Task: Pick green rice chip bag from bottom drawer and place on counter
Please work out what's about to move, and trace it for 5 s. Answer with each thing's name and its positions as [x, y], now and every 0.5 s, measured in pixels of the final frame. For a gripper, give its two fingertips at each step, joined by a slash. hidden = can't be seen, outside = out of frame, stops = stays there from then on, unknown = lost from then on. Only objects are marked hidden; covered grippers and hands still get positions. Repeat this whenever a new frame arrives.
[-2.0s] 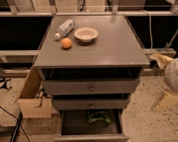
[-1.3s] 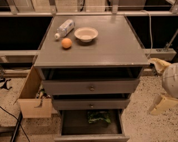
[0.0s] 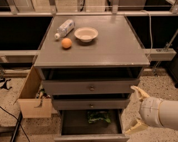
robot gripper with tan fingers: [131, 87]/[126, 133] [129, 90]/[124, 133] [126, 95]/[120, 134] [123, 100]/[116, 135] [121, 104]/[114, 136] [117, 104]/[110, 135] [113, 104]/[106, 133] [113, 106]/[106, 131] [113, 106]/[107, 131] [113, 107]/[107, 130] [112, 109]/[108, 129]

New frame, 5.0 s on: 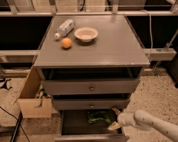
robot gripper with tan fingers: [112, 109]/[108, 129] [112, 113]/[109, 126] [111, 114]/[108, 127] [111, 113]/[107, 129] [110, 112]/[106, 132] [111, 111]/[106, 133] [110, 111]/[105, 131] [109, 111]/[104, 130] [108, 111]/[103, 130] [107, 112]/[102, 128] [106, 114]/[101, 125]

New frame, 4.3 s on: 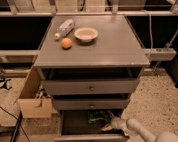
green rice chip bag: [99, 116] [98, 118] [97, 119] [96, 120] [96, 120] [97, 121] [100, 123] [102, 123] [103, 121] [104, 121] [106, 121]
robot gripper with tan fingers: [108, 111]/[102, 130] [106, 114]/[101, 126] [105, 116]/[101, 123] [104, 117]/[101, 121] [103, 118]/[101, 121] [105, 118]/[102, 121] [107, 119]/[105, 122] [109, 119]/[107, 123] [112, 117]/[110, 121] [112, 117]/[110, 120] [115, 116]/[112, 120]

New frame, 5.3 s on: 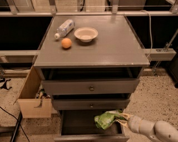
green rice chip bag: [108, 119] [112, 115] [113, 112] [117, 100] [121, 88] [126, 75] [127, 63] [124, 51] [119, 44] [113, 40] [107, 40]
robot gripper with tan fingers: [118, 115]/[115, 120] [122, 110]/[120, 115] [124, 106]/[122, 111] [130, 93]/[128, 99] [136, 80]/[133, 86] [141, 67]/[138, 73] [142, 54]/[139, 60] [140, 42]/[137, 48] [133, 35]/[130, 41] [126, 31]/[123, 38] [119, 31]/[116, 37]

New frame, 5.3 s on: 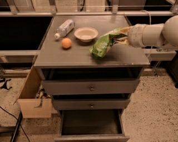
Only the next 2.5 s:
green rice chip bag: [105, 43] [105, 45] [105, 47] [107, 47] stops
robot gripper with tan fingers: [117, 32]/[114, 39] [116, 35]/[113, 43] [115, 38]/[114, 45] [116, 39]/[116, 46] stops

